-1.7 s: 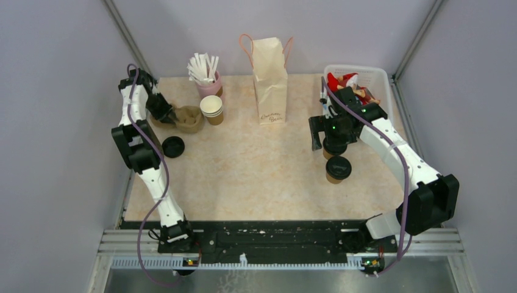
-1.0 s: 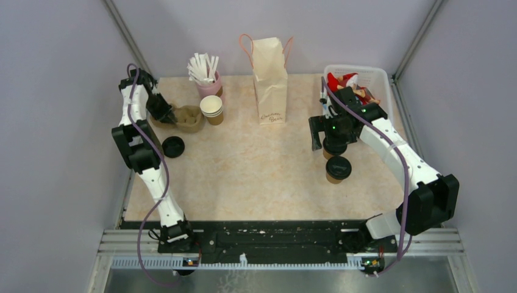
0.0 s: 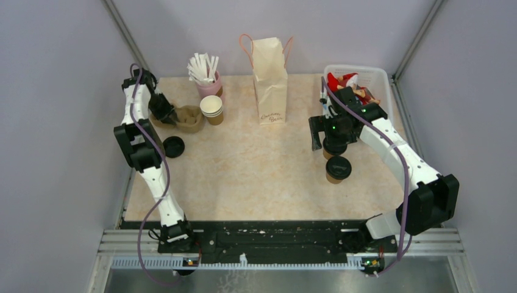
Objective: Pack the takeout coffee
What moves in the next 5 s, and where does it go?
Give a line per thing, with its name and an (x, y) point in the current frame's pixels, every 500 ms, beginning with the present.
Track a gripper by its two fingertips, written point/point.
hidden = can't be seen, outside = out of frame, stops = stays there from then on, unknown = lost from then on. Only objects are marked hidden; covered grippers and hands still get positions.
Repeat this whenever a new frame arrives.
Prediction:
robot's left gripper: (176, 124)/(179, 121) (177, 122)/(178, 122) (177, 122)/(179, 120) (178, 122)/(179, 121) (179, 121)/(179, 121) (178, 120)/(178, 120) (176, 125)/(176, 125) (176, 127)/(176, 127) (175, 123)/(185, 119) (190, 120)/(199, 118) (194, 123)/(200, 122)

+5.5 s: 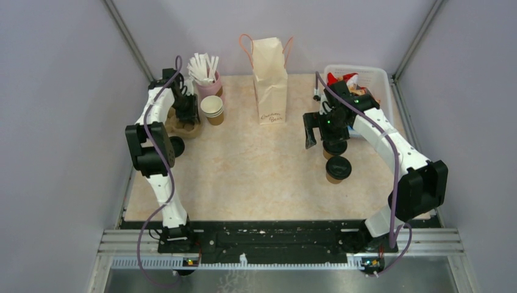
brown pulp cup carrier: (177, 122) (177, 122) (177, 122) (176, 123) (176, 123) (175, 124) (175, 124) (178, 125) (187, 129) (189, 131) (194, 139)
brown pulp cup carrier: (177, 124) (177, 124) (177, 124) (176, 124) (176, 125) (175, 125) (175, 126) (178, 127) (187, 130) (189, 133) (194, 141)
black cup lid: (173, 146) (173, 146) (173, 146) (173, 146) (173, 146) (173, 146) (173, 146) hidden hidden hidden (171, 157)
robot's left gripper: (195, 124)/(200, 123) (196, 123)/(199, 123) (196, 123)/(198, 123) (192, 121)/(194, 121) (195, 122)/(197, 122) (194, 121)/(196, 121) (192, 117)/(192, 117) (189, 119)/(189, 119) (192, 111)/(192, 111) (206, 124)/(206, 124) (211, 136)/(211, 136)

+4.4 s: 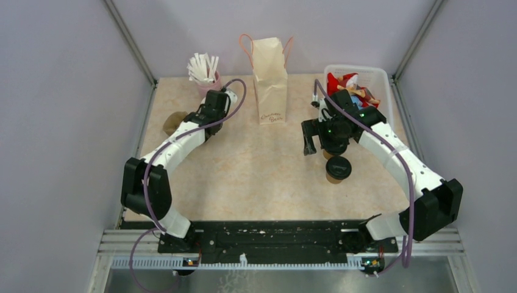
brown pulp cup carrier: (187, 130) (193, 138) (199, 146) (206, 154) (210, 158) stops
brown pulp cup carrier: (187, 131) (193, 139) (199, 148) (206, 156) (210, 160) stops
robot's left gripper: (203, 120)/(203, 120) (210, 134)/(210, 134) (215, 144)/(215, 144) (227, 153)/(227, 153) (230, 155)/(230, 155) (230, 156)/(230, 156) (230, 156)/(230, 156) (231, 157)/(231, 157) (231, 158)/(231, 158) (228, 157)/(234, 158) (220, 141)/(230, 143)
robot's right gripper: (305, 153)/(328, 147) (305, 153)/(327, 148) (287, 143)/(306, 145) (251, 138)/(264, 149) (231, 146)/(241, 155) (226, 149)/(236, 156) (227, 148)/(234, 154) (227, 152)/(232, 156) (227, 154)/(231, 159) (226, 156)/(229, 161) (226, 166)/(226, 166)

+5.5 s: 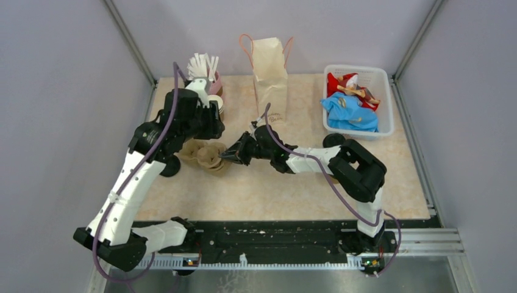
brown pulp cup carrier: (204, 154) (207, 155) (216, 155) (224, 156) (226, 158) (228, 160) (226, 159) (225, 147) (262, 105) (297, 76) (306, 73)
brown pulp cup carrier: (206, 159) (209, 159) (218, 159) (226, 160) (226, 160) (228, 161) (227, 161) (226, 159) (226, 159) (218, 153) (203, 142)
robot's left gripper: (211, 126)/(223, 127) (204, 124)/(217, 124) (204, 126)/(217, 125) (216, 138)/(229, 137) (217, 156)/(231, 153) (222, 161)/(234, 159) (222, 161)/(232, 158) (203, 117)/(219, 114) (198, 146)/(215, 141) (215, 156)/(234, 157) (204, 149)/(216, 150)
robot's right gripper: (220, 156)/(220, 156) (221, 153)/(221, 153) (227, 152)/(227, 152) (245, 158)/(245, 158) (248, 162)/(249, 163) (248, 165)/(251, 167) (245, 164)/(248, 166) (240, 146)/(240, 147) (289, 118)/(290, 119) (341, 90)/(341, 90) (335, 86)/(335, 86)

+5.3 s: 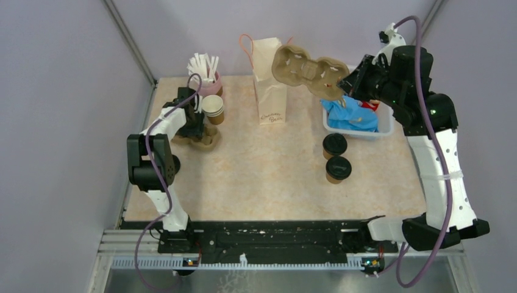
brown pulp cup carrier: (311, 72) (311, 74) (313, 73) (317, 72) (324, 77) (333, 93) (328, 117) (320, 134) (305, 141) (293, 146) (287, 148)
brown pulp cup carrier: (195, 136) (186, 142) stops
paper bag with orange handles: (270, 81) (270, 81) (270, 81) (270, 81) (272, 88) (277, 111) (281, 127) (282, 134) (284, 144) (285, 148) (284, 148)
robot's left gripper: (188, 137)/(199, 138) (167, 139)/(188, 141) (219, 75)/(238, 66) (247, 66)/(256, 63) (260, 70)/(260, 70) (278, 82)/(278, 82) (280, 101)/(280, 101) (283, 109)/(283, 109) (283, 121)/(283, 121) (284, 127)/(284, 127) (284, 129)/(284, 129)
robot's right gripper: (339, 83)/(340, 83) (339, 83)/(339, 83) (340, 82)/(340, 82) (347, 81)/(348, 81) (351, 86)/(351, 86) (365, 99)/(366, 99) (361, 124)/(361, 124) (349, 131)/(350, 130) (335, 137)/(335, 137) (318, 141)/(318, 141) (310, 140)/(310, 140)

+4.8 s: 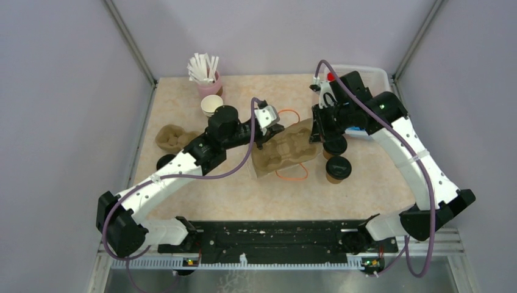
brown pulp cup carrier: (287, 148) (288, 147) (287, 146) (286, 146) (284, 146) (283, 145) (283, 144) (279, 139) (279, 138) (279, 141) (278, 143)
paper bag with orange handles: (284, 148) (284, 148) (285, 149) (284, 149) (283, 149) (283, 148) (282, 147) (275, 138) (275, 136) stops
robot's left gripper: (284, 128)/(284, 128) (284, 127)/(284, 127) (284, 126)/(284, 126) (285, 127)/(285, 127) (284, 127)/(284, 127) (283, 126)/(283, 126) (283, 126)/(283, 126) (279, 123)/(279, 123) (279, 123)/(279, 123) (278, 122)/(278, 122) (263, 109)/(264, 109)
robot's right gripper: (311, 140)/(311, 140) (310, 140)/(310, 140) (308, 134)/(308, 134) (305, 138)/(305, 138) (303, 136)/(303, 136) (301, 136)/(302, 136) (300, 135)/(301, 134) (298, 127)/(315, 122) (312, 121)/(334, 119) (310, 121)/(311, 120) (302, 122)/(306, 122)

